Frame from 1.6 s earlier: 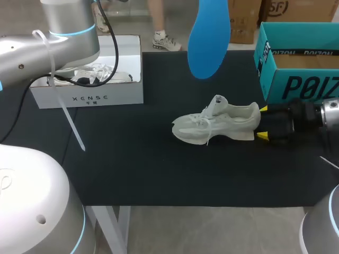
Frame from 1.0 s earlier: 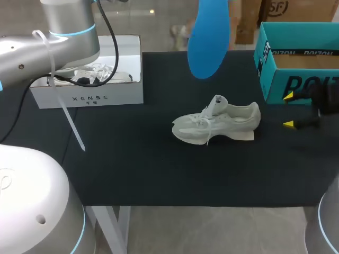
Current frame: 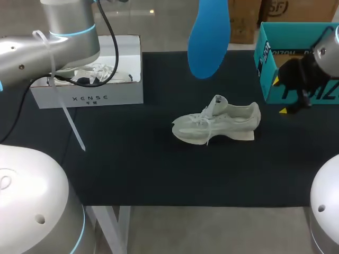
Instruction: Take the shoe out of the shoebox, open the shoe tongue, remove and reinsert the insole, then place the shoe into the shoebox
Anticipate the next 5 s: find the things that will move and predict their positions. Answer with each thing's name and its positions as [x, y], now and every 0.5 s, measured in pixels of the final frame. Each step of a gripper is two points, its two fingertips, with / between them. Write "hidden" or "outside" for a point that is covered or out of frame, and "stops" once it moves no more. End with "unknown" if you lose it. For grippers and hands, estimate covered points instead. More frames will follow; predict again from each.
white sneaker: [217, 123] [217, 123] [217, 123] [217, 123] [217, 123] [217, 123] [217, 123] [219, 123] [221, 121] [224, 120] [226, 118]
blue and black insole: [210, 32] [211, 30] [211, 26] [211, 24] [208, 26] stops
robot's right gripper: [282, 112]/[276, 87] [283, 114]/[277, 90] [277, 115]/[271, 90] [269, 112]/[262, 88] [257, 111]/[251, 87] [248, 113]/[243, 92] [243, 120]/[238, 100] [239, 119]/[236, 108] [236, 113]/[236, 112] [241, 102]/[241, 100] [244, 100]/[244, 99]

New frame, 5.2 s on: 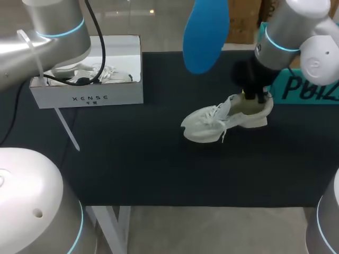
white sneaker: [227, 117] [230, 114] [233, 108] [239, 108] [245, 117] [242, 125] [231, 129] [228, 137] stops
robot's right gripper: [245, 100]/[244, 99] [253, 106]/[253, 105] [255, 107]/[256, 106] [259, 115]/[260, 115] [267, 128]/[269, 128] [256, 141]/[258, 141] [247, 144]/[248, 144] [237, 138]/[248, 140] [240, 120]/[264, 124] [245, 113]/[268, 120] [252, 104]/[267, 119]

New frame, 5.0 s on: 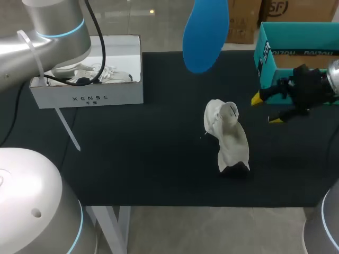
blue and black insole: [208, 26] [208, 26] [208, 26] [208, 26] [208, 26] [208, 26] [216, 37] [227, 50] [237, 63] [244, 63] [245, 61]
robot's left gripper: outside outside outside outside outside outside outside [233, 15]/[232, 16] [245, 49]/[245, 50] [255, 47]/[254, 49] [256, 46]/[255, 47]
robot's right gripper: [252, 104]/[267, 119] [257, 95]/[262, 118] [246, 96]/[252, 122] [230, 92]/[231, 117] [220, 83]/[221, 108] stops

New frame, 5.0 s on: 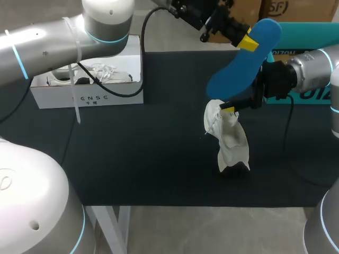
blue and black insole: [245, 61] [267, 67] [278, 77] [274, 85] [265, 90] [256, 96] [256, 96] [255, 96] [259, 96] stops
robot's left gripper: [256, 46]/[255, 47] [274, 52]/[274, 53] [296, 70]/[295, 72] [279, 88]/[278, 90] [267, 95]/[266, 97] [267, 94]/[266, 96] [267, 94]/[266, 96] [267, 94]/[266, 96] [271, 95]/[270, 96] [273, 94]/[272, 96] [269, 94]/[268, 96]
robot's right gripper: [220, 82]/[220, 106] [220, 82]/[220, 106] [220, 82]/[220, 106] [220, 82]/[220, 106] [220, 82]/[220, 106] [224, 80]/[224, 105] [231, 78]/[231, 105] [231, 88]/[233, 117] [228, 83]/[229, 112] [223, 80]/[224, 110] [235, 82]/[236, 113]

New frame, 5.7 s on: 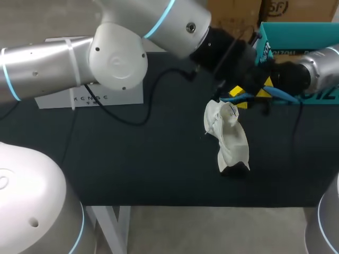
blue and black insole: [260, 96] [258, 101] [256, 106] [255, 110] [257, 112] [256, 108] [255, 113] stops
robot's left gripper: [270, 93]/[269, 95] [269, 93]/[268, 95] [270, 74]/[252, 100] [257, 46]/[231, 75] [257, 41]/[223, 61] [259, 45]/[221, 54] [246, 27]/[208, 28] [253, 39]/[215, 37] [239, 56]/[202, 58] [235, 58]/[197, 65] [234, 57]/[197, 67]
robot's right gripper: [232, 95]/[232, 103] [227, 95]/[227, 97] [230, 99]/[230, 101] [234, 104]/[234, 105] [236, 104]/[236, 106] [236, 100]/[236, 101] [236, 105]/[235, 106] stops

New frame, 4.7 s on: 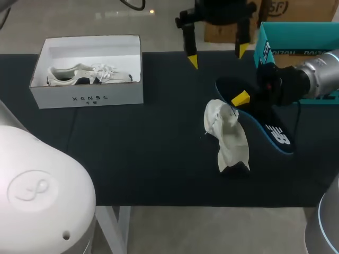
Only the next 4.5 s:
blue and black insole: [254, 113] [254, 113] [254, 113] [254, 113] [254, 113] [254, 113] [253, 109] [252, 103] [248, 86] [245, 89]
robot's left gripper: [235, 57]/[197, 66] [234, 57]/[196, 67] [234, 57]/[196, 67] [235, 50]/[198, 63] [213, 62]/[180, 86] [198, 60]/[170, 89] [207, 65]/[187, 98] [207, 63]/[193, 97] stops
robot's right gripper: [233, 105]/[233, 106] [233, 105]/[233, 106] [233, 105]/[233, 106] [233, 105]/[233, 106] [233, 105]/[233, 106] [233, 105]/[233, 106] [233, 105]/[233, 106] [233, 96]/[233, 97] [229, 75]/[229, 77] [228, 77]/[228, 78]

